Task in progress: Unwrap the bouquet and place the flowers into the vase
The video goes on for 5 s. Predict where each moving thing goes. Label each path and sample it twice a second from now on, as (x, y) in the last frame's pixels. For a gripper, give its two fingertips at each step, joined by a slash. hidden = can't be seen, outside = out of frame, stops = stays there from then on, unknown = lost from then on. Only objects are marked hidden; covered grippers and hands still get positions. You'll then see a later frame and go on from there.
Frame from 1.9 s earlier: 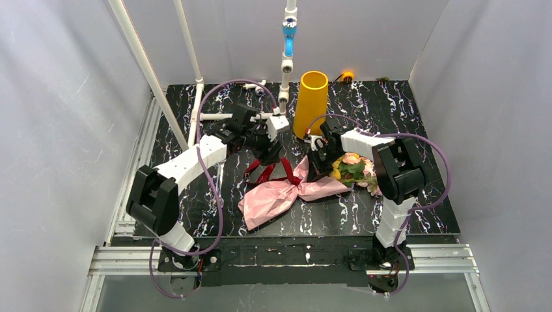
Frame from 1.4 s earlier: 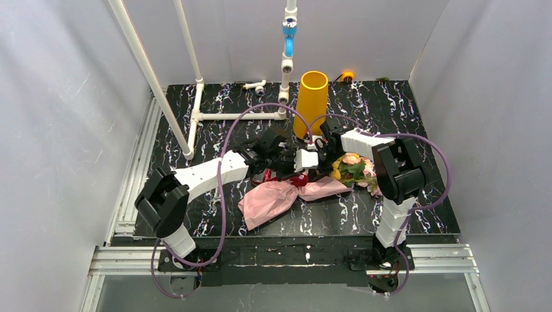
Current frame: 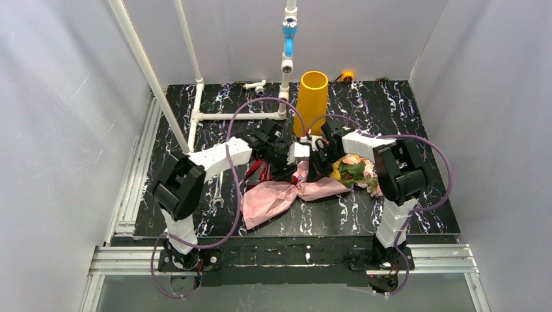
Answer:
robot's left gripper: (295, 171)/(294, 181) (299, 169)/(299, 169) (289, 152)/(292, 162) (300, 176)/(300, 177) (287, 192)/(287, 192) (287, 180)/(286, 182) (297, 180)/(297, 183) (294, 182)/(293, 187) (291, 182)/(291, 182) (282, 165)/(283, 165) (294, 170)/(295, 175)

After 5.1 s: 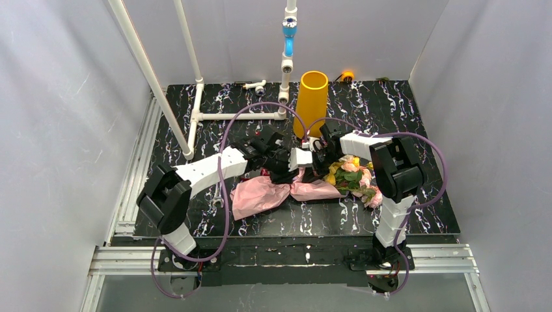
robot's left gripper: (294, 176)/(294, 182) (291, 181)/(291, 181) (291, 163)/(291, 163) (290, 163)/(292, 167) (292, 175)/(292, 179) (292, 168)/(292, 168) (286, 154)/(286, 154) (280, 160)/(280, 160) stops
robot's right gripper: (305, 186)/(305, 186) (305, 186)/(305, 186) (304, 186)/(304, 186) (304, 186)/(304, 186) (304, 186)/(304, 186) (304, 186)/(304, 186) (304, 186)/(304, 186) (303, 185)/(305, 185) (304, 183)/(313, 179) (294, 178)/(301, 175) (291, 185)/(292, 184)

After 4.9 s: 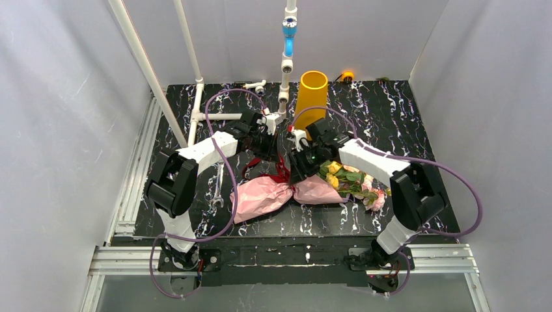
robot's left gripper: (280, 161)/(280, 161) (278, 162)/(278, 162) (269, 155)/(277, 158) (282, 152)/(284, 166) (296, 169)/(295, 177) (293, 162)/(294, 167) (300, 144)/(300, 145) (275, 140)/(280, 151) (265, 144)/(272, 155) (256, 133)/(271, 150) (253, 130)/(268, 147)
robot's right gripper: (290, 183)/(297, 179) (292, 185)/(293, 185) (294, 185)/(294, 185) (294, 183)/(294, 183) (295, 184)/(295, 184) (298, 185)/(298, 185) (300, 193)/(302, 188) (297, 175)/(308, 164) (288, 175)/(296, 169) (291, 175)/(291, 175) (288, 148)/(288, 148)

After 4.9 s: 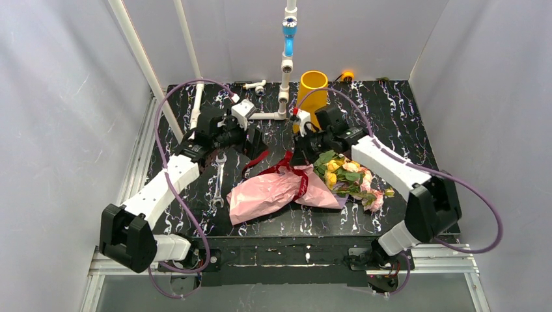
red ribbon: (284, 170) (290, 162) (297, 155) (299, 149) (296, 147) (293, 144) (290, 143) (288, 143) (287, 144) (287, 140) (291, 122)
robot's left gripper: (251, 131)/(268, 146) (259, 132)/(271, 152) (288, 154)/(294, 174) (305, 171)/(305, 171) (302, 160)/(302, 160) (309, 139)/(309, 139) (306, 108)/(306, 108) (294, 95)/(294, 95) (279, 99)/(279, 99) (276, 137)/(277, 139) (289, 129)/(292, 149)
robot's right gripper: (290, 164)/(290, 164) (289, 140)/(289, 140) (295, 129)/(295, 129) (304, 123)/(304, 123) (308, 166)/(319, 154) (316, 184)/(328, 164) (300, 181)/(310, 168) (291, 178)/(294, 173) (286, 163)/(286, 163) (288, 110)/(288, 110) (285, 84)/(285, 84)

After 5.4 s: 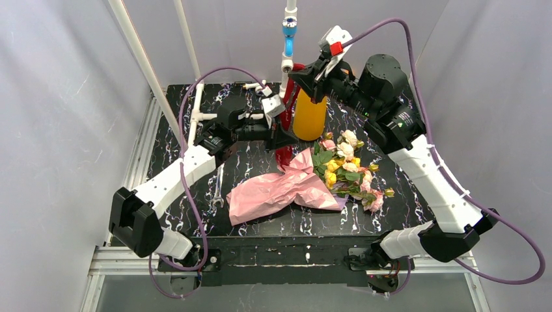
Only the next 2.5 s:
red ribbon: (288, 118) (281, 123) (275, 129) (273, 119) (274, 114) (277, 113)
robot's left gripper: (299, 140)/(299, 140) (283, 117)/(283, 117) (282, 117)/(282, 117) (281, 96)/(281, 96) (285, 94)/(285, 94) (288, 91)/(288, 91)
robot's right gripper: (291, 71)/(291, 71) (306, 139)/(326, 122) (298, 148)/(314, 128) (272, 132)/(291, 111) (263, 122)/(284, 101) (267, 119)/(286, 103)

